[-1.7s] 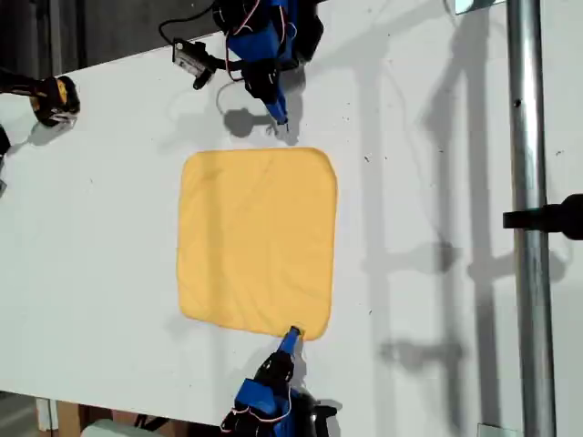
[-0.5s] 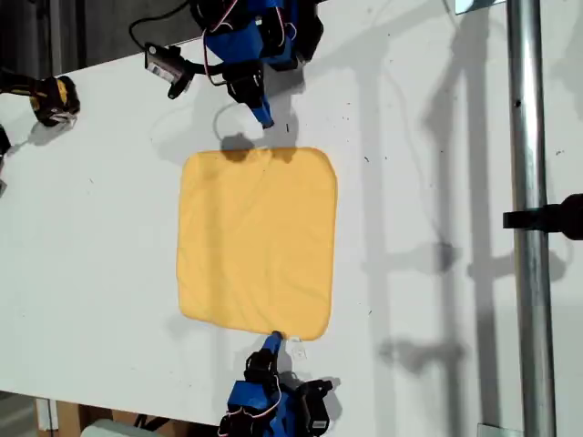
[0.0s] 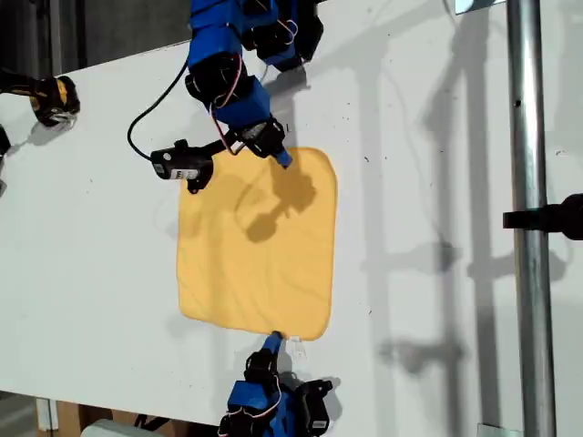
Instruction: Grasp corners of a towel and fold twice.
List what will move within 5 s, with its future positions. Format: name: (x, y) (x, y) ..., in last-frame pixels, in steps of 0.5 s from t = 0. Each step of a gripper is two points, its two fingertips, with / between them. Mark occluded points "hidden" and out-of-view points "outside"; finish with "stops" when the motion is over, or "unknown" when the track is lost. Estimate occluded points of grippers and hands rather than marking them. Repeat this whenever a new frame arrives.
robot's left gripper: (278, 331)/(278, 331) (278, 331)/(278, 331) (278, 331)/(278, 331) (278, 331)/(278, 331) (278, 331)/(278, 331) (278, 331)/(278, 331) (278, 331)/(278, 331) (270, 337)/(270, 337) (269, 342)/(269, 342) (287, 334)/(273, 340) (293, 332)/(269, 344)
robot's right gripper: (279, 159)/(279, 159) (286, 151)/(289, 154) (280, 145)/(307, 167) (294, 158)/(321, 180) (302, 151)/(328, 174) (305, 151)/(323, 168) (306, 157)/(306, 157) (306, 161)/(306, 161) (307, 162)/(307, 162) stops

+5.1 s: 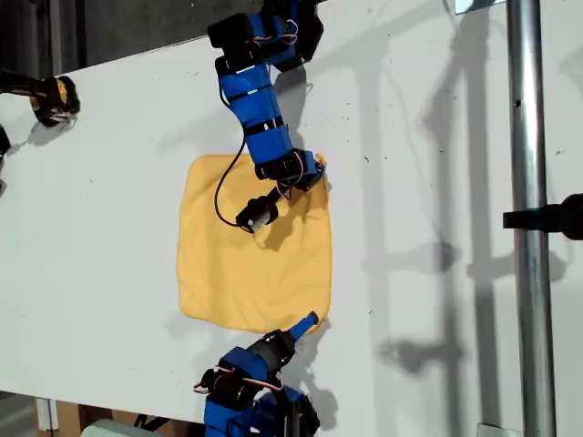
yellow towel: (255, 243) (254, 243) (254, 242) (251, 241) (255, 242) (259, 245) (251, 246) (238, 245) (215, 242) (202, 239) (215, 239)
robot's left gripper: (293, 331)/(270, 343) (298, 327)/(278, 342) (305, 328)/(287, 345) (310, 328)/(308, 330) (309, 326)/(308, 327) (319, 335)/(318, 335) (268, 328)/(268, 328) (229, 324)/(229, 324) (186, 308)/(186, 309) (167, 304)/(167, 305) (197, 312)/(197, 313)
robot's right gripper: (311, 166)/(311, 166) (310, 166)/(310, 166) (307, 163)/(307, 163) (307, 162)/(307, 162) (304, 166)/(304, 166) (323, 170)/(323, 170) (264, 166)/(265, 166) (223, 161)/(223, 161) (180, 155)/(180, 155) (153, 155)/(153, 156) (194, 157)/(194, 157)

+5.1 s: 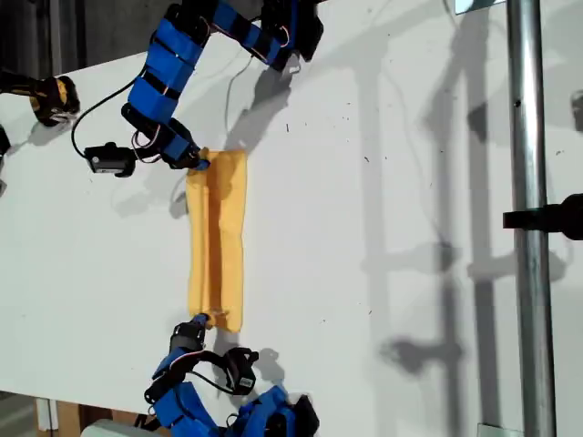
yellow towel: (217, 239) (220, 240) (222, 241) (224, 241) (224, 241) (224, 241) (224, 241) (224, 242) (223, 243) (225, 239) (234, 212)
robot's left gripper: (201, 313)/(201, 313) (220, 313)/(220, 313) (231, 317)/(230, 324) (222, 328)/(218, 350) (221, 337)/(221, 350) (256, 329)/(255, 332) (274, 324)/(274, 324) (278, 324)/(277, 324) stops
robot's right gripper: (197, 156)/(197, 156) (228, 152)/(228, 153) (238, 148)/(242, 158) (227, 132)/(233, 154) (221, 108)/(222, 131) (268, 103)/(262, 118) (256, 112)/(249, 130) (239, 131)/(234, 155) (235, 138)/(229, 164) (236, 161)/(233, 184) (237, 147)/(237, 148)

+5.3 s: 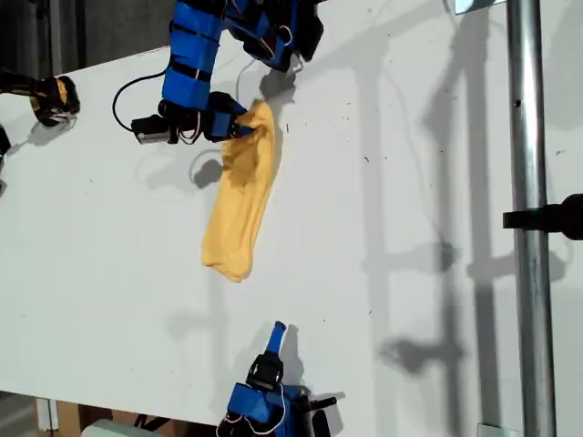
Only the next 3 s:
yellow towel: (240, 195) (251, 189) (249, 196) (247, 204) (245, 211) stops
robot's right gripper: (248, 110)/(249, 111) (252, 126)/(252, 127) (219, 183)/(219, 183) (219, 210)/(219, 210) (208, 231)/(208, 253) (184, 169)/(183, 174) (255, 115)/(255, 115)

